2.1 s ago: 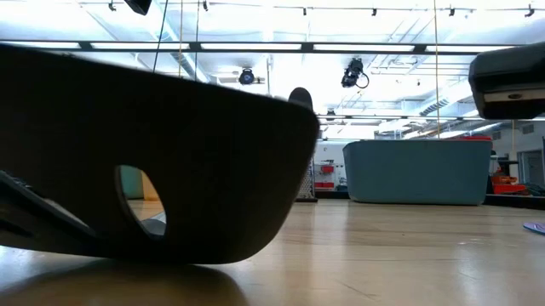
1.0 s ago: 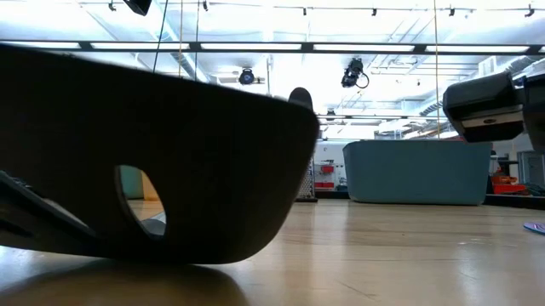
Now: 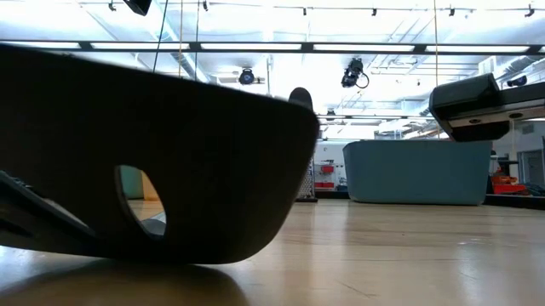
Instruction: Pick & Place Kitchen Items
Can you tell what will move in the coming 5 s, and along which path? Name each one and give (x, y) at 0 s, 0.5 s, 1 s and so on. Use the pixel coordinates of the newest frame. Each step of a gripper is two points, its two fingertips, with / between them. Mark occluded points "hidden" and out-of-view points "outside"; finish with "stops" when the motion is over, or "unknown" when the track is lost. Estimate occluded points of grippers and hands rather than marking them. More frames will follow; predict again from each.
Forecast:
iridescent metal spoon: hidden hidden (523, 168) (464, 95) (418, 66) (373, 37) (337, 14) hidden hidden hidden hidden

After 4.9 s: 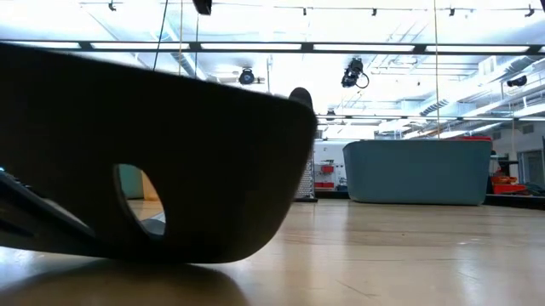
iridescent metal spoon: hidden hidden hidden hidden hidden hidden (295, 3) (258, 18) (212, 35) hidden hidden
left gripper: outside outside outside outside outside outside outside outside (212, 42)/(218, 37) (197, 78)/(203, 75) (181, 117)/(186, 116)

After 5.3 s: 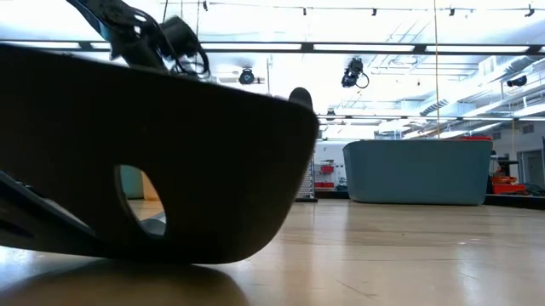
left gripper: (170, 143)/(175, 143) (177, 161)/(183, 161) (178, 165)/(186, 165) (170, 163)/(195, 165) (174, 147)/(203, 149) (169, 129)/(204, 131) (135, 110)/(175, 105) (115, 98)/(158, 89) outside (58, 118)/(140, 118) (70, 174)/(156, 174)

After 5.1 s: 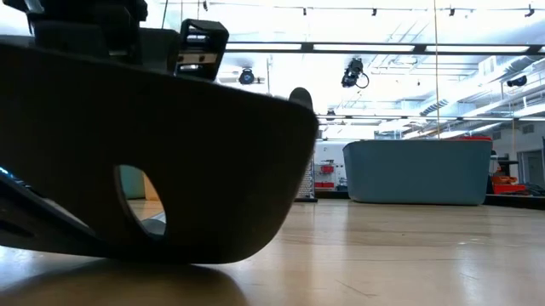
left gripper: (72, 185)/(159, 185) (68, 192)/(155, 196) (68, 194)/(155, 198) (72, 199)/(153, 201) (72, 199)/(153, 201) (106, 195)/(187, 189) (92, 202)/(153, 200) (95, 209)/(150, 208) (105, 208)/(157, 206) (111, 207)/(162, 206) (115, 212)/(162, 212)

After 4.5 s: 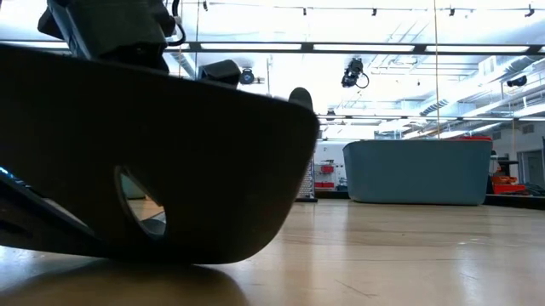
black slotted spatula: (152, 159) (150, 158) (109, 174) (120, 164) (129, 155) (125, 147) (122, 138) (123, 152) (108, 180) (100, 188) (121, 158)
left gripper: (111, 207)/(162, 206) (115, 212)/(162, 212) (166, 218)/(236, 206) (166, 218)/(235, 208) (168, 217)/(235, 208) (175, 214)/(237, 204) (183, 211)/(242, 207) (201, 213)/(251, 214) (206, 217)/(248, 222) (178, 226)/(223, 229) (183, 226)/(217, 229)

